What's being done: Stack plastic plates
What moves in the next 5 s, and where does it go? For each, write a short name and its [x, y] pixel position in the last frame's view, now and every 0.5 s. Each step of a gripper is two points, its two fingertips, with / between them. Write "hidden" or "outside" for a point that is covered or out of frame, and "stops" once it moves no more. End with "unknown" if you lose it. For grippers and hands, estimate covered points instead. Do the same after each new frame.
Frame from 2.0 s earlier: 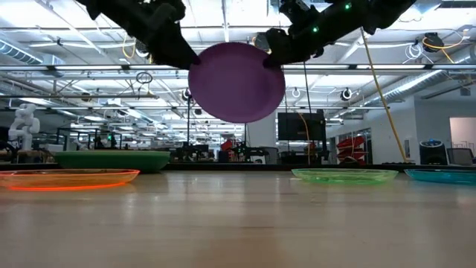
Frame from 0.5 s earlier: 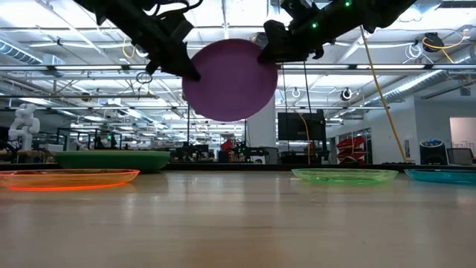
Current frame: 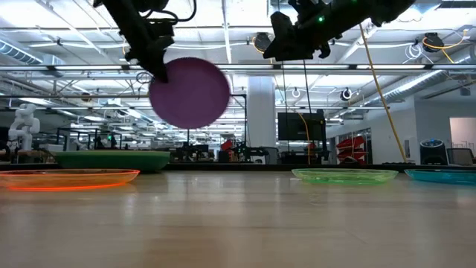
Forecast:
purple plate: [189, 93] [162, 108] [136, 123] [120, 133] [122, 134] [125, 135] [124, 135] [126, 149] stops
robot's left gripper: [165, 81]/[166, 81] [120, 83]/[120, 83] [110, 113]/[110, 113] [109, 121]/[110, 120] [110, 121]/[111, 121] [113, 121]/[115, 120] [112, 121]/[114, 120] [110, 121]/[112, 121] [123, 121]/[125, 121] [171, 110]/[172, 109] [182, 74]/[182, 72]
robot's right gripper: [265, 57]/[276, 59] [267, 63]/[278, 65] [267, 64]/[278, 66] [270, 70]/[281, 72] [270, 71]/[281, 72] [271, 71]/[282, 73] [272, 74]/[283, 75] [272, 74]/[283, 75] [272, 75]/[284, 76] [264, 79]/[273, 85] [304, 124]/[317, 131]

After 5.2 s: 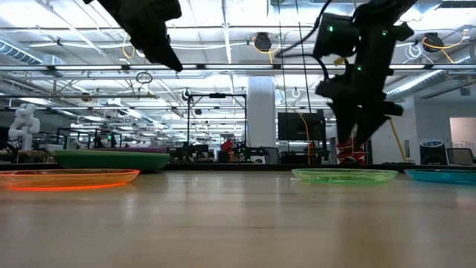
translucent light green plate: [344, 175] [344, 175] [344, 175] [344, 175] [342, 176] [341, 175] [331, 170] [286, 136] [250, 89] [244, 79] [246, 77]
robot's left gripper: [181, 69]/[180, 68] [181, 67]/[180, 66] [180, 68]/[179, 66] [181, 67]/[180, 66] [181, 67]/[180, 66] [181, 67]/[180, 66] [181, 67]/[180, 66] [187, 64]/[186, 62] [192, 60]/[192, 59] [198, 54]/[198, 51] [204, 68]/[208, 62]
robot's right gripper: [341, 147]/[356, 149] [366, 161]/[371, 161] [360, 165]/[364, 167] [355, 175]/[360, 177] [349, 174]/[351, 176] [349, 174]/[350, 175] [344, 169]/[344, 169] [297, 125]/[297, 125] [273, 78]/[273, 78] [272, 68]/[272, 68] [274, 65]/[274, 65]

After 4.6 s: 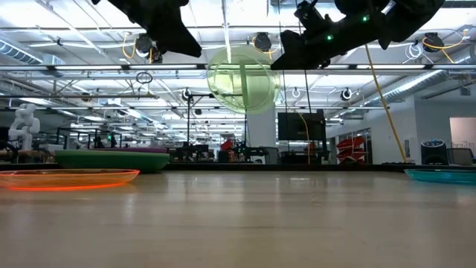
translucent light green plate: [243, 79] [246, 77] [255, 78] [255, 79] [256, 80] [259, 91] [283, 164] [283, 167] [282, 171] stops
robot's left gripper: [201, 55]/[201, 51] [208, 69]/[212, 64] [219, 76]/[225, 74] [222, 76]/[229, 73] [225, 77]/[229, 75] [225, 77]/[229, 75] [225, 80]/[228, 78] [232, 119]/[233, 118] [237, 137]/[241, 134] [235, 137]/[239, 133] [245, 129]/[245, 129]
robot's right gripper: [272, 68]/[272, 68] [274, 64]/[274, 64] [284, 66]/[284, 66] [284, 66]/[284, 66] [284, 66]/[284, 66] [283, 66]/[284, 66] [285, 74]/[286, 74] [294, 115]/[294, 115] [323, 141]/[329, 142] stops

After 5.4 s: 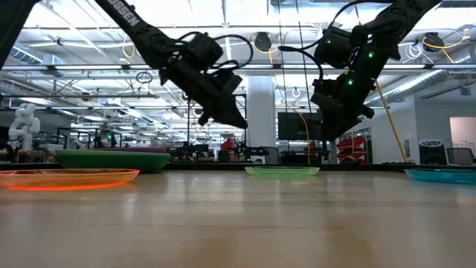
translucent light green plate: [282, 171] [282, 171] [282, 171] [282, 171] [282, 171] [280, 171] [280, 171] [283, 171] [280, 172] [254, 171] [255, 164]
robot's left gripper: [248, 125]/[248, 125] [254, 149]/[255, 148] [249, 154]/[256, 151] [250, 155]/[258, 152] [243, 161]/[252, 158] [242, 168]/[251, 165] [243, 168]/[252, 165] [245, 167]/[254, 165] [249, 166]/[250, 166] [235, 167]/[235, 167] [238, 150]/[238, 150]
robot's right gripper: [323, 141]/[329, 141] [330, 147]/[336, 147] [331, 148]/[337, 147] [332, 148]/[339, 148] [331, 148]/[338, 148] [337, 156]/[344, 156] [329, 158]/[334, 161] [328, 172]/[330, 173] stops

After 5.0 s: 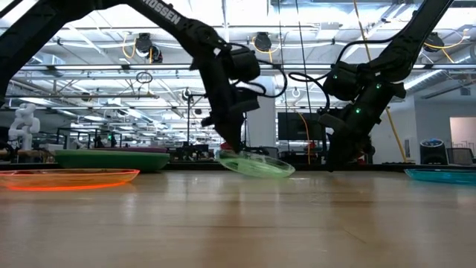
translucent light green plate: [255, 164] [215, 148] [174, 133] [134, 117] [127, 138] [128, 150] stops
robot's left gripper: [238, 150]/[238, 150] [215, 130]/[215, 130] [161, 80]/[161, 80] [135, 95]/[135, 95] [125, 124]/[127, 125] [144, 116]/[147, 117] [160, 109]/[162, 108] [166, 52]/[164, 49] [158, 40]/[154, 37] [160, 42]/[157, 40] [160, 43]/[158, 41]
robot's right gripper: [326, 171]/[328, 171] [327, 171]/[329, 172] [327, 172]/[329, 172] [331, 174]/[333, 174] [332, 174]/[334, 175] [331, 171]/[334, 172] [310, 130]/[312, 133] [315, 108]/[317, 110] [433, 142]/[436, 142] [425, 172]/[435, 166] [427, 182]/[432, 177]

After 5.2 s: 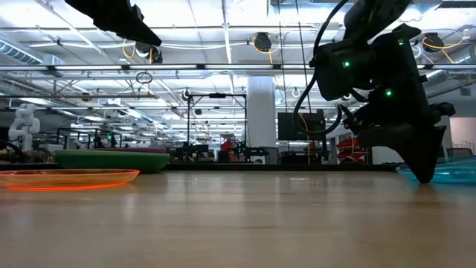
translucent blue plate: [448, 172] [397, 158] [346, 144] [273, 118] [220, 101] [180, 97] [159, 107] [145, 120] [134, 131] [133, 138] [130, 138]
robot's left gripper: [160, 43]/[158, 41] [168, 33]/[165, 31] [161, 32]/[161, 31] [140, 23]/[140, 21] [131, 18]/[130, 16] [116, 9]/[115, 5] stops
robot's right gripper: [428, 181]/[430, 179] [431, 177]/[431, 177] [347, 138]/[347, 138] [266, 107]/[266, 107] [218, 89]/[218, 89] [179, 89]/[179, 89] [162, 120]/[162, 120] [160, 133]/[160, 133] [164, 134]/[164, 134] [160, 130]/[158, 129] [155, 125]/[152, 118]

